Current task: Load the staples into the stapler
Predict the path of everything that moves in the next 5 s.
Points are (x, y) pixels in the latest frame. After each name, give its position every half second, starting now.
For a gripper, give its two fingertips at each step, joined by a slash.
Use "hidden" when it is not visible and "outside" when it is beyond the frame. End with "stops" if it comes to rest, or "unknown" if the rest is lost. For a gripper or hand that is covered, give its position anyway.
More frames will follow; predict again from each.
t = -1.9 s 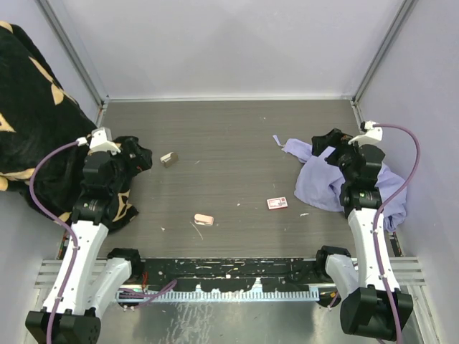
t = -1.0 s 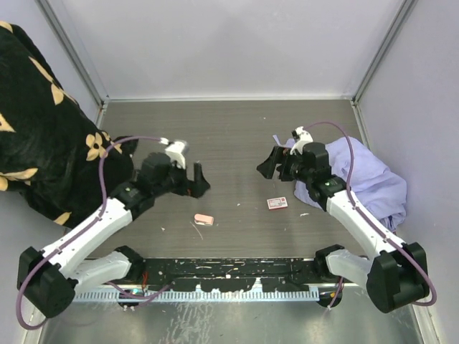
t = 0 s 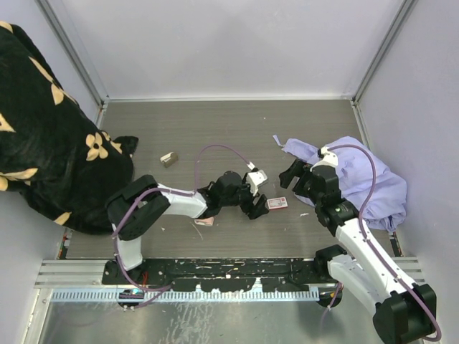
red and white staple box: (277, 203) (277, 203) (277, 202) (272, 204) (252, 214) (246, 219) hidden hidden (240, 222) stops
robot's left gripper: (260, 196)/(269, 211) (267, 196)/(274, 211) (271, 197)/(275, 208) (271, 199)/(274, 207) (244, 211)/(248, 219) (235, 215)/(243, 231) (245, 212)/(251, 225) (243, 218)/(247, 226) stops
robot's right gripper: (281, 175)/(301, 182) (283, 177)/(303, 183) (284, 177)/(305, 183) (284, 177)/(305, 183) (274, 184)/(293, 190) (267, 187)/(284, 192) (266, 186)/(283, 192) (262, 191)/(276, 196) (256, 210)/(263, 214) (247, 217)/(252, 220) (245, 222)/(249, 224)

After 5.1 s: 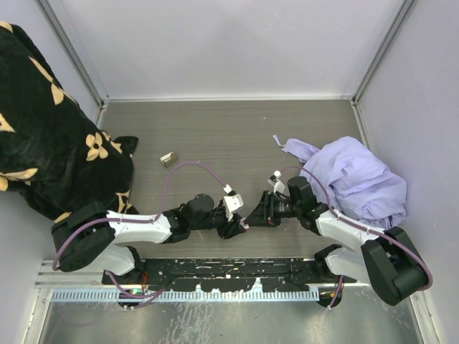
robot's right gripper: (245, 221)/(248, 224) (245, 220)/(248, 222) (244, 218)/(248, 220) (244, 219)/(247, 221) (243, 222)/(247, 223) (241, 223)/(245, 224) (239, 225)/(242, 227) (238, 227)/(241, 229) (237, 228)/(240, 230) (243, 221)/(249, 222) (252, 218)/(258, 219)

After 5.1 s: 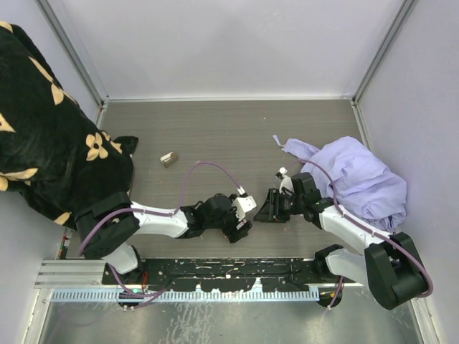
robot's left gripper: (240, 216)/(248, 234) (225, 219)/(236, 235) (220, 221)/(231, 236) (222, 221)/(232, 235) (224, 222)/(232, 234) (226, 224)/(233, 233) (226, 222)/(235, 237) (226, 222)/(236, 237) (227, 224)/(235, 236) (230, 224)/(237, 236) (234, 226)/(239, 235)
robot's right gripper: (255, 218)/(261, 219) (252, 219)/(259, 219) (246, 223)/(251, 222) (245, 222)/(249, 222) (244, 223)/(247, 222) (242, 222)/(245, 222) (244, 222)/(244, 222) (249, 221)/(249, 221) (250, 221)/(250, 221) (251, 220)/(251, 220) (253, 218)/(253, 218)

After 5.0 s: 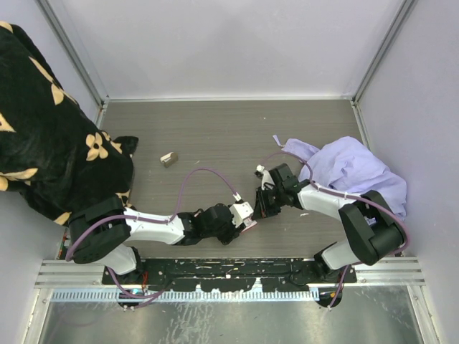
red and white staple box: (247, 225) (249, 224) (250, 224) (250, 223) (250, 223) (259, 218) stops
robot's left gripper: (234, 226)/(239, 235) (234, 226)/(239, 234) (234, 226)/(238, 234) (233, 226)/(238, 234) (233, 226)/(238, 234) (244, 222)/(249, 230) (241, 209)/(255, 227) (170, 172)/(194, 175) (155, 191)/(178, 187) stops
robot's right gripper: (253, 218)/(253, 218) (255, 216)/(255, 216) (256, 216)/(256, 216) (258, 214)/(258, 214) (255, 214)/(261, 214) (259, 200)/(273, 199) (272, 189)/(289, 190) (232, 202)/(247, 194) (199, 214)/(207, 201) (193, 219)/(199, 205) (193, 224)/(200, 208)

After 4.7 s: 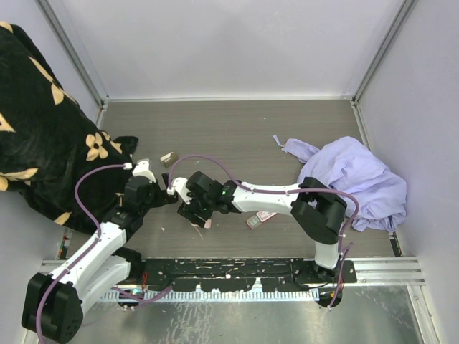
small pink stapler: (202, 222) (200, 225) (199, 227) (199, 228) (203, 220) (212, 206) (215, 205) (214, 213) (214, 215) (213, 219) (212, 224)
robot's left gripper: (155, 193)/(177, 189) (155, 193)/(177, 189) (155, 192)/(178, 188) (155, 192)/(178, 188) (155, 193)/(177, 189) (158, 192)/(179, 190) (195, 201)/(207, 205) (203, 210)/(208, 212) (210, 213)/(212, 214) (210, 214)/(212, 214) (206, 223)/(209, 221)
robot's right gripper: (193, 222)/(199, 207) (193, 222)/(200, 206) (200, 220)/(208, 212) (195, 227)/(209, 214) (193, 231)/(206, 219) (207, 219)/(213, 215) (212, 204)/(215, 201) (212, 213)/(211, 210) (212, 214)/(212, 211) (213, 212)/(216, 204) (213, 226)/(220, 212)

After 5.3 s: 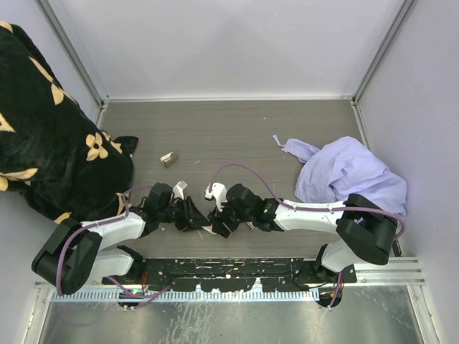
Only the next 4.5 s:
small pink stapler: (209, 227) (207, 227) (205, 227) (205, 227) (207, 225) (211, 213) (209, 214) stops
robot's left gripper: (206, 226)/(209, 224) (192, 226)/(208, 221) (169, 211)/(188, 203) (165, 213)/(185, 204) (168, 214)/(187, 205) (191, 218)/(201, 210) (195, 211)/(199, 205) (197, 212)/(200, 208) (199, 213)/(201, 210) (201, 213)/(202, 212)
robot's right gripper: (213, 229)/(220, 216) (212, 227)/(220, 213) (198, 222)/(207, 209) (195, 226)/(203, 215) (200, 221)/(204, 216) (205, 207)/(208, 201) (205, 213)/(207, 207) stops

